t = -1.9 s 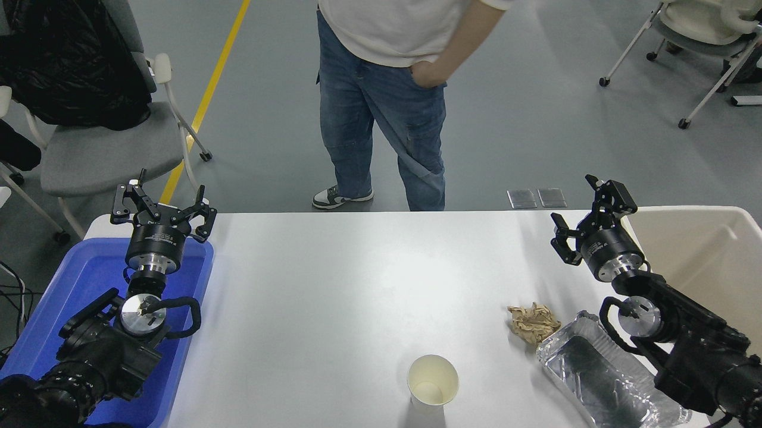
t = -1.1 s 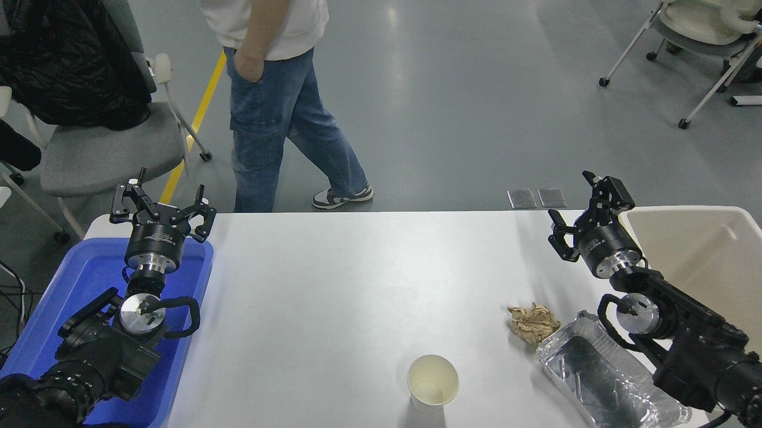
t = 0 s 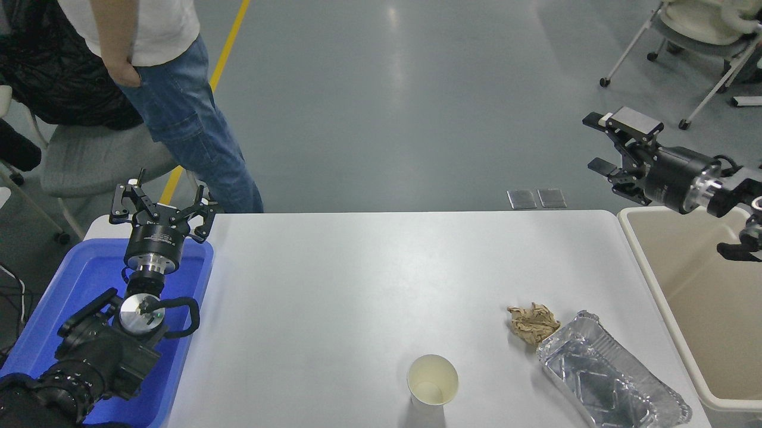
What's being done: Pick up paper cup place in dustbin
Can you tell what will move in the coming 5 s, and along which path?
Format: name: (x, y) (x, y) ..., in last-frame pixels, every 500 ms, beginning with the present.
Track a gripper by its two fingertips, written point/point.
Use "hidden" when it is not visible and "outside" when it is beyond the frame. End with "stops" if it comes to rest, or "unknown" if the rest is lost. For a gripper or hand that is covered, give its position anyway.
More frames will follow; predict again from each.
robot's right gripper: (590, 115)/(591, 158) (566, 141)/(595, 166) (546, 176)/(592, 178) (516, 240)/(567, 222) (453, 271)/(509, 260) (442, 288)/(498, 281) (450, 320)/(502, 314) (438, 357)/(488, 351) (428, 365)/(474, 358) (433, 373)/(475, 364) (443, 378)/(468, 372)

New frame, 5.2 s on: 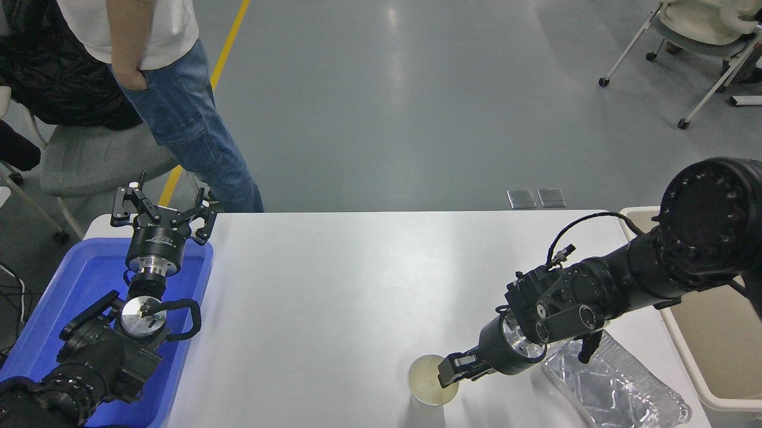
white paper cup: (431, 388) (439, 381) (451, 347) (475, 296) (519, 233) (580, 119) (661, 41) (756, 42) hidden (747, 274) (722, 296)
robot's right gripper: (456, 377)/(456, 377) (457, 375)/(457, 375) (462, 350)/(462, 350) (493, 290)/(493, 290) (537, 237)/(537, 237) (604, 114)/(604, 114) (691, 40)/(691, 40) outside outside (756, 293)/(756, 293) (749, 289)/(747, 336)

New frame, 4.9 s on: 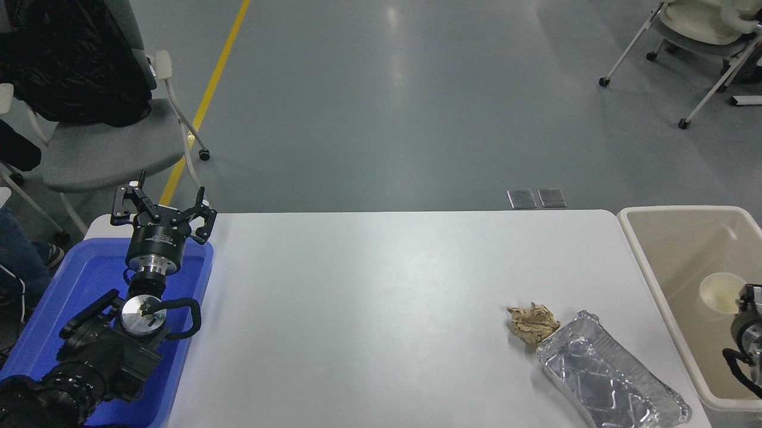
robot's right gripper: (749, 289)/(747, 335) (754, 277)/(748, 323) (738, 197)/(726, 243) (667, 132)/(649, 179) (588, 101)/(586, 150) (531, 121)/(558, 156) (490, 178)/(534, 189) (488, 223)/(536, 222) (501, 244)/(555, 236) (547, 277)/(609, 271) (528, 290)/(591, 281)

